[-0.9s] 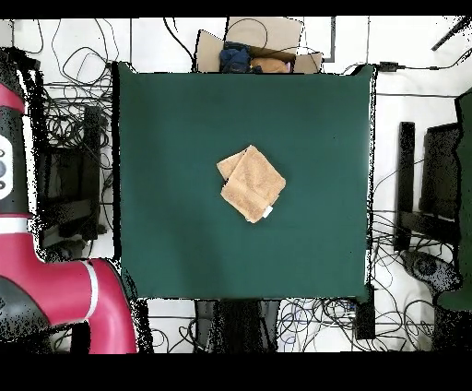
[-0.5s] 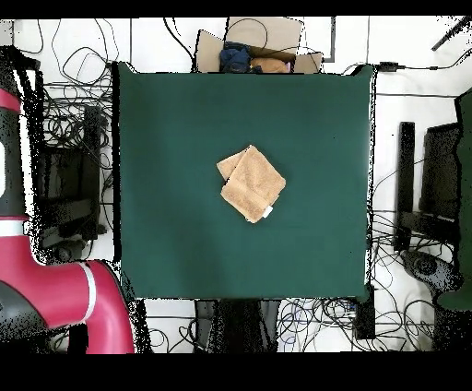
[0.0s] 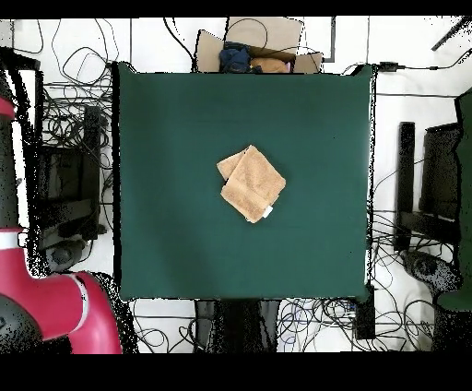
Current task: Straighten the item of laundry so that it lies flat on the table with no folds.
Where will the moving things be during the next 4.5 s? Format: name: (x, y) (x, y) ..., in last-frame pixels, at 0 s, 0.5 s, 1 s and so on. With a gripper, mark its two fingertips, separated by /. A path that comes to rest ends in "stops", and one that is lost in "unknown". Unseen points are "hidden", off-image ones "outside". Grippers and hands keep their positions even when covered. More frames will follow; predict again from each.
gripper: outside/(7, 109) outside/(10, 121) (2, 122)/(21, 121) (23, 118)/(43, 117) (59, 100)/(79, 98) (113, 85)/(132, 82) (134, 95)/(152, 91) (97, 119)/(117, 114) (42, 154)/(62, 148) (3, 212)/(24, 208)

